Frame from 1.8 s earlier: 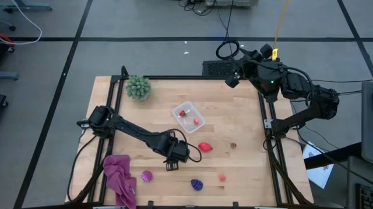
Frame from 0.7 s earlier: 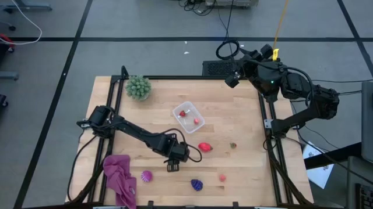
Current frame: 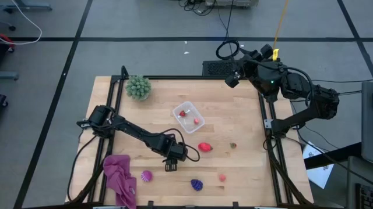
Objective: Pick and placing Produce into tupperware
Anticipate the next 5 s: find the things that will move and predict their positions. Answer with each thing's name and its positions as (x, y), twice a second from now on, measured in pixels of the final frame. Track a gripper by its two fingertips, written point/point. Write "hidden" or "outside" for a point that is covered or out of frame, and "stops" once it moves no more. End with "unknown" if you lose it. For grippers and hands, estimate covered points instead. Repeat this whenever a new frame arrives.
robot's left gripper: (175, 151)/(176, 160) (176, 151)/(176, 160) (175, 152)/(175, 158) (174, 148)/(175, 154) (178, 124)/(179, 131) (183, 108)/(185, 114) (187, 114)/(188, 119) (190, 117)/(191, 123) stops

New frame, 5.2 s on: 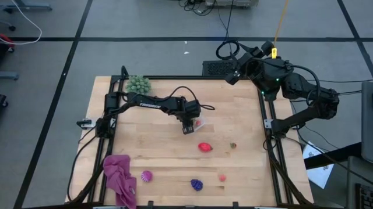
robot's left gripper: (190, 118)/(191, 124) (192, 111)/(193, 119) (170, 112)/(172, 121) (153, 137)/(157, 145) (141, 154)/(147, 162) (143, 165)/(150, 171) (138, 168)/(149, 176) (142, 173)/(152, 180) stops

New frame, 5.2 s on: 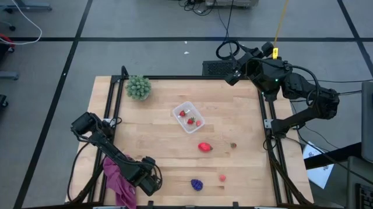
purple striped toy onion: hidden hidden hidden hidden hidden hidden hidden (186, 105) (190, 111) (190, 117) (190, 118)
robot's left gripper: (142, 174)/(152, 181) (144, 175)/(152, 181) (145, 174)/(154, 179) (147, 173)/(155, 179) (148, 173)/(157, 179) (159, 156)/(167, 162) (178, 119)/(185, 125) (182, 101)/(189, 108) (187, 111)/(193, 117) (188, 116)/(194, 122) (188, 115)/(194, 121)

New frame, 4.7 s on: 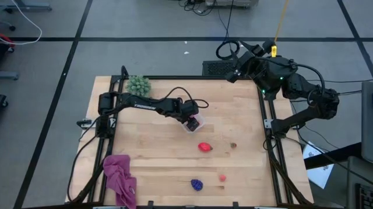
robot's left gripper: (188, 116)/(194, 122) (188, 115)/(194, 121) (188, 116)/(194, 122) (188, 115)/(194, 121) (187, 114)/(196, 122) (190, 117)/(198, 126) (181, 145)/(185, 158) (159, 135)/(163, 147) (148, 130)/(154, 141) (142, 130)/(148, 141) (142, 129)/(148, 141)
robot's right gripper: (231, 49)/(240, 41) (231, 49)/(239, 42) (231, 50)/(239, 43) (231, 50)/(239, 43) (231, 50)/(239, 43) (231, 50)/(239, 43) (230, 55)/(238, 47) (219, 92)/(223, 83) (213, 129)/(213, 120) (206, 148)/(204, 140) (207, 144)/(206, 136)

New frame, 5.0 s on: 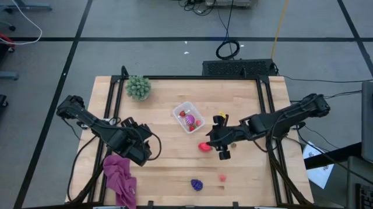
robot's right gripper: (207, 144)/(206, 136) (203, 139)/(202, 131) (203, 146)/(202, 139) (200, 151)/(198, 142) (200, 151)/(200, 137) (201, 154)/(202, 142) stops

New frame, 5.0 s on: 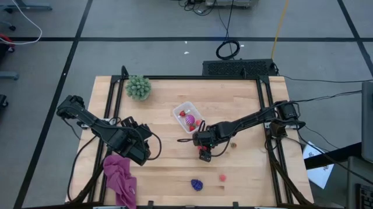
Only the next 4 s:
large red toy strawberry: (204, 147) (206, 148) (205, 148) (204, 148) (203, 149) (200, 149) (195, 137) (189, 117) (184, 113)
robot's right gripper: (201, 153)/(203, 143) (204, 153)/(206, 143) (203, 153)/(206, 143) (204, 152)/(206, 144) (203, 152)/(205, 145) (200, 155)/(202, 148) (194, 145)/(194, 136) (185, 116)/(187, 107) (181, 117)/(182, 109)

